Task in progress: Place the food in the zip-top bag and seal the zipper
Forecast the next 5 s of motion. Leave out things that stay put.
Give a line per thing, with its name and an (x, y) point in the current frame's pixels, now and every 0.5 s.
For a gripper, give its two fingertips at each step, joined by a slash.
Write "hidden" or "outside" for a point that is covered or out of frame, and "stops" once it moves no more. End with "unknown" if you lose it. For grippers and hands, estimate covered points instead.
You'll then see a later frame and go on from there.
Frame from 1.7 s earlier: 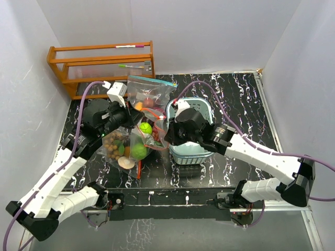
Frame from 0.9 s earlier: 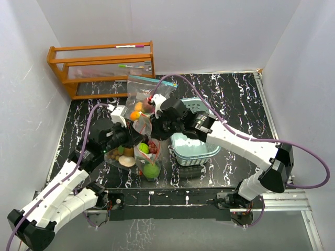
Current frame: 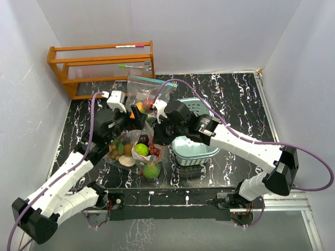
orange-zipper bag of green fruit and grapes: (148, 153) (147, 152) (146, 152) (144, 151) (142, 150) (141, 150) (140, 150) (142, 149) (133, 149) (123, 151) (125, 147)
zip bag of brown food and mushroom: (121, 149) (121, 149) (120, 149) (120, 149) (120, 149) (119, 149) (119, 149) (119, 149) (114, 148) (109, 147) (110, 147)
robot's left gripper: (131, 112)/(146, 114) (139, 108)/(152, 108) (145, 113)/(147, 113) (137, 113)/(139, 113) (137, 110)/(138, 110) (136, 109)/(137, 109) (136, 110)/(137, 110) (134, 110)/(136, 110) (129, 109)/(130, 109) (122, 111)/(123, 111) (132, 105)/(133, 105)
robot's right gripper: (152, 142)/(153, 141) (153, 142)/(154, 141) (154, 143)/(154, 142) (148, 142)/(161, 134) (144, 171)/(158, 167) (144, 162)/(149, 162) (146, 158)/(151, 158) (150, 158)/(152, 158) (164, 135)/(166, 135) (160, 141)/(178, 135) (153, 154)/(168, 149)

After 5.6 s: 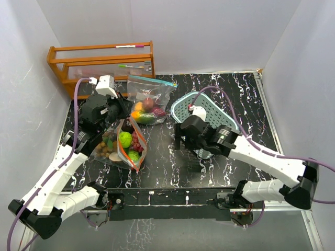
robot's left gripper: (131, 102)/(132, 102) (132, 101)/(133, 101) (134, 102)/(135, 102) (136, 102)/(137, 102) (136, 102)/(137, 102) (137, 101)/(138, 101) (137, 102)/(138, 102) (130, 104)/(132, 104) (133, 107)/(134, 107) (138, 104)/(139, 104) (142, 103)/(143, 102)
robot's right gripper: (175, 144)/(195, 143) (152, 150)/(168, 145) (132, 156)/(149, 151) (127, 162)/(145, 157) (120, 160)/(139, 155) (122, 161)/(139, 157) (136, 159)/(139, 158) (180, 134)/(185, 133) (165, 151)/(186, 143) (160, 155)/(179, 148) (131, 164)/(148, 153)

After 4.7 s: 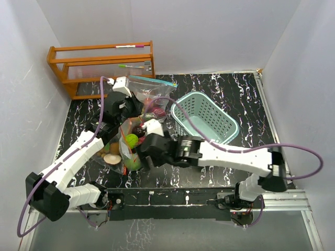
orange-zipper bag of green fruit and grapes: (134, 145) (136, 144) (136, 144) (137, 144) (148, 144) (152, 147) (153, 151) (153, 152) (153, 152) (155, 152) (157, 153)
robot's left gripper: (141, 104)/(143, 104) (142, 103)/(144, 103) (142, 104)/(143, 103) (142, 104)/(143, 104) (135, 101)/(136, 101) (135, 117)/(136, 117) (134, 135)/(136, 135) (119, 125)/(137, 132) (119, 129)/(135, 146) (124, 139)/(137, 157) (133, 140)/(143, 155)
robot's right gripper: (144, 163)/(162, 152) (128, 162)/(146, 153) (128, 155)/(141, 151) (133, 153)/(134, 152) (158, 147)/(159, 146) (180, 136)/(181, 135) (177, 138)/(178, 137) (174, 141)/(175, 140) (176, 141)/(177, 140) (177, 140)/(178, 139) (179, 141)/(180, 140)

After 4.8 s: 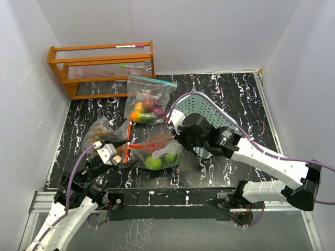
orange-zipper bag of green fruit and grapes: (156, 152) (160, 153) (162, 152) (163, 151) (164, 152) (163, 152) (164, 152) (165, 152) (165, 154) stops
robot's left gripper: (129, 141)/(140, 157) (139, 145)/(142, 151) (146, 145)/(147, 147) (150, 138)/(151, 140) (149, 139)/(150, 141) (149, 139)/(150, 142) (144, 135)/(150, 149) (141, 139)/(146, 153) (143, 131)/(150, 142) (150, 134)/(153, 142) (151, 139)/(153, 144)
robot's right gripper: (178, 141)/(179, 140) (181, 140)/(182, 139) (184, 141)/(191, 133) (166, 138)/(171, 125) (156, 145)/(158, 131) (152, 147)/(152, 142) (154, 141)/(154, 139) (157, 139)/(158, 137) (158, 142)/(158, 140) stops

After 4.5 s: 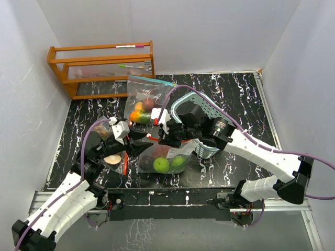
robot's left gripper: (150, 135)/(153, 142) (150, 139)/(153, 144) (145, 138)/(150, 148) (149, 138)/(154, 146) (153, 139)/(156, 146) (155, 144)/(155, 144) (154, 141)/(154, 142) (156, 141)/(156, 142) (156, 143)/(156, 143) (155, 144)/(155, 144) (152, 143)/(152, 144)
robot's right gripper: (158, 142)/(159, 141) (159, 143)/(159, 141) (160, 143)/(160, 142) (160, 144)/(160, 142) (160, 144)/(161, 142) (161, 143)/(161, 141) (158, 144)/(163, 123) (151, 144)/(152, 131) (148, 143)/(148, 133) (148, 141)/(149, 138) (148, 139)/(148, 137)

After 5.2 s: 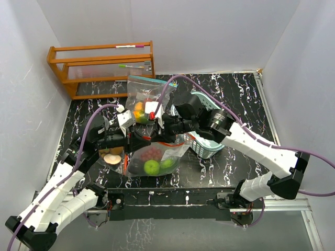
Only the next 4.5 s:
orange-zipper bag of green fruit and grapes: (157, 155) (147, 154) (141, 151) (140, 149) (139, 147) (137, 145) (138, 139) (139, 131) (136, 130) (136, 130)
robot's left gripper: (150, 142)/(151, 142) (146, 138)/(146, 139) (137, 131)/(138, 132) (132, 128)/(133, 129) (127, 125)/(128, 126) (125, 122)/(126, 122) (124, 119)/(125, 119) (126, 110)/(127, 111) (128, 110)/(143, 114) (121, 109)/(140, 113)
robot's right gripper: (150, 139)/(151, 137) (155, 140)/(155, 138) (162, 139)/(162, 137) (170, 140)/(171, 138) (174, 139)/(175, 137) (177, 140)/(178, 138) (173, 144)/(185, 127) (167, 130)/(186, 119) (170, 132)/(189, 126) (172, 128)/(193, 128)

